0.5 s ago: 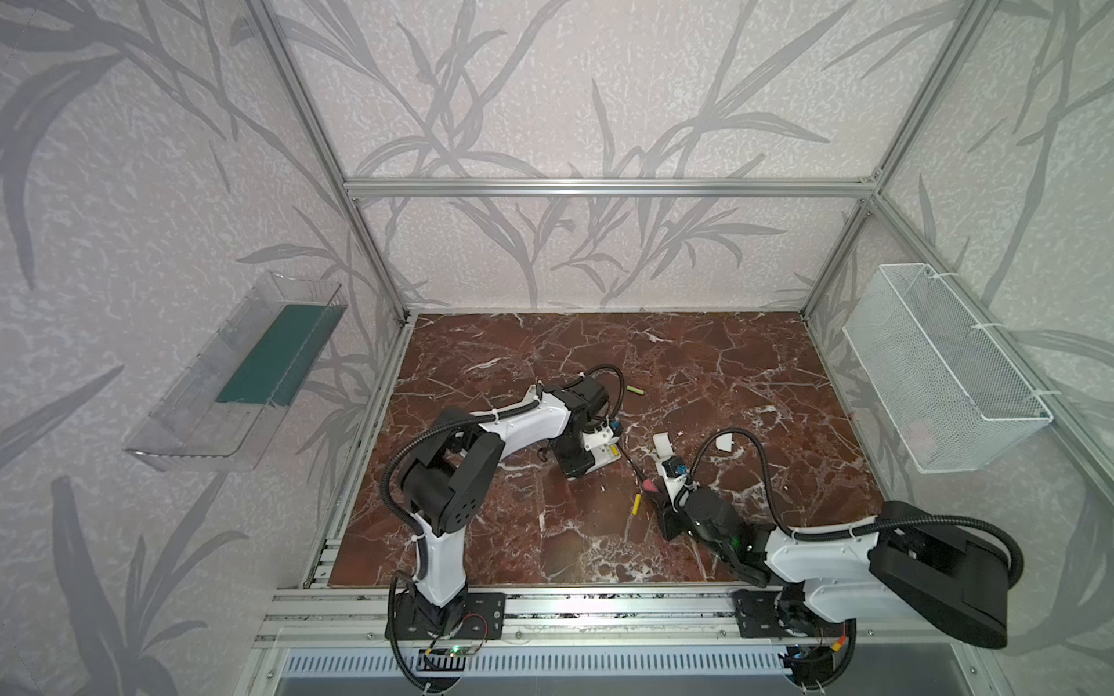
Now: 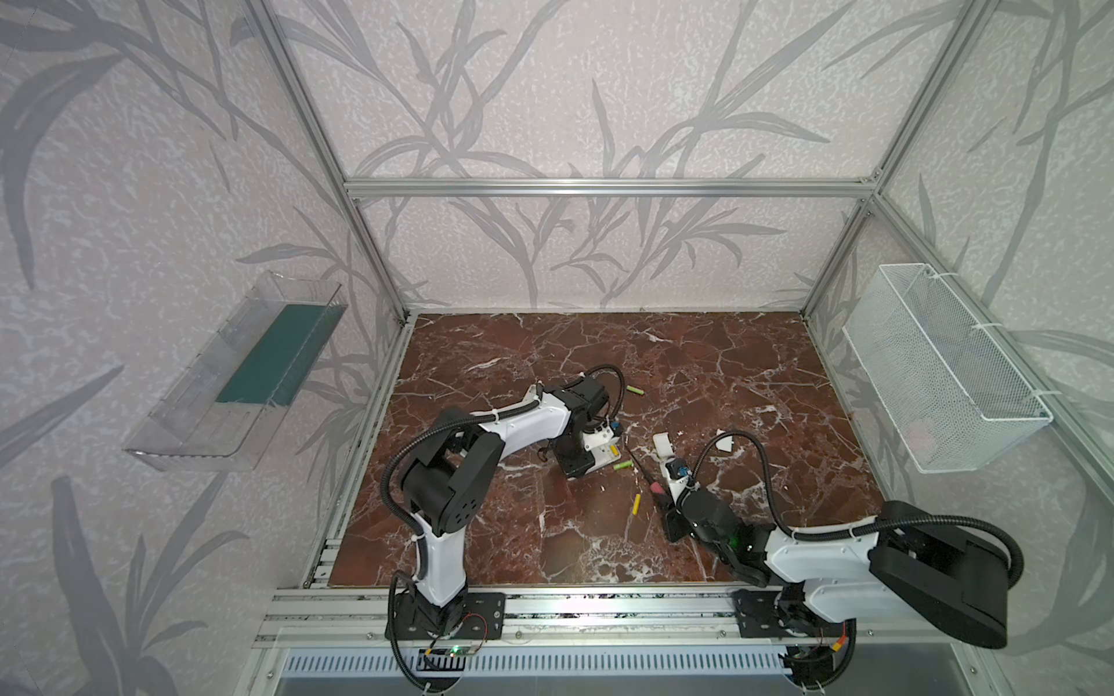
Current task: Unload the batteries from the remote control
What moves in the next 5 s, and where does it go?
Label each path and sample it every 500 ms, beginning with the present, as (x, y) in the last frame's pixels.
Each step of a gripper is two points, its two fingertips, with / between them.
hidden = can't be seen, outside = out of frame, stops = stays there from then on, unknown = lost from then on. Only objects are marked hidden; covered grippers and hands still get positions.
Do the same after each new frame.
yellow battery: (621, 465) (627, 478) (632, 491) stops
robot's left gripper: (571, 458)/(580, 477) (572, 458)/(580, 477) (572, 458)/(580, 477) (572, 461)/(584, 479) (586, 471)/(598, 488) (588, 471)/(602, 487) stops

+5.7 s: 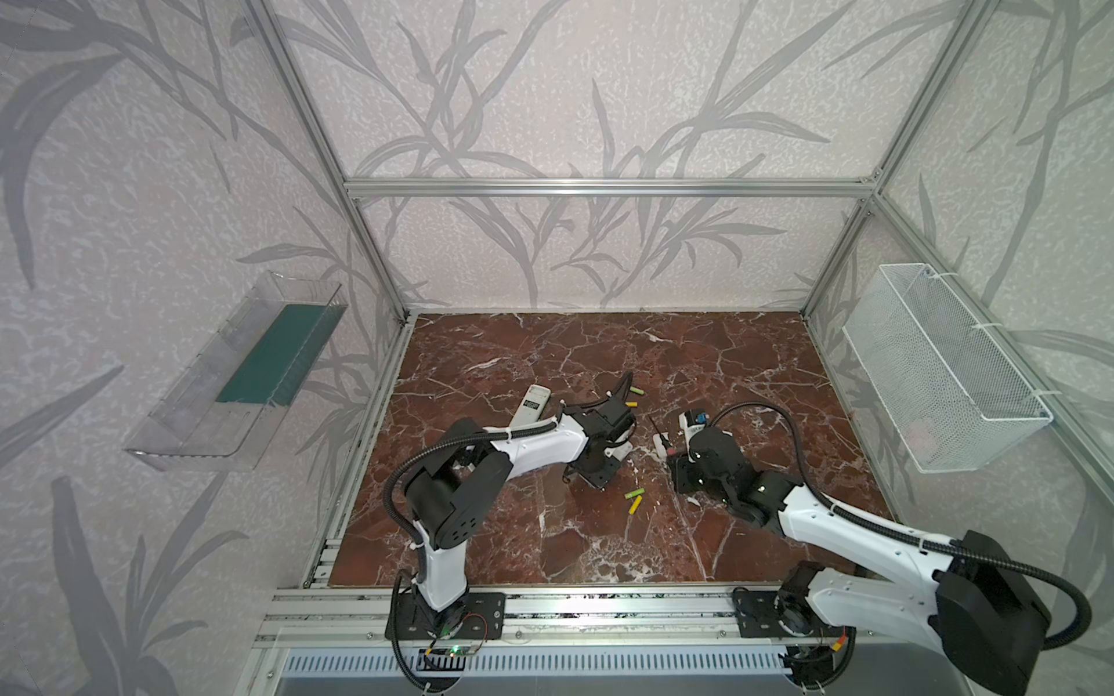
red-handled screwdriver: (663, 445) (656, 403) (653, 390) (667, 399) (677, 413) stops
robot's left gripper: (585, 463)/(601, 477) (558, 448)/(594, 472) (561, 440)/(597, 464) (546, 424)/(585, 445) (528, 410)/(569, 427) (516, 408)/(558, 422) (476, 399)/(522, 403) (446, 408)/(492, 408) (444, 405)/(488, 404) (437, 409)/(481, 405) unknown
robot's right gripper: (669, 459)/(678, 458) (664, 417)/(672, 416) (651, 399)/(658, 398) (674, 411)/(682, 410) (682, 427)/(691, 427) (681, 438)/(698, 438) (675, 421)/(715, 418) (705, 416)/(746, 409) (710, 425)/(751, 418) (713, 402)/(755, 397) unknown

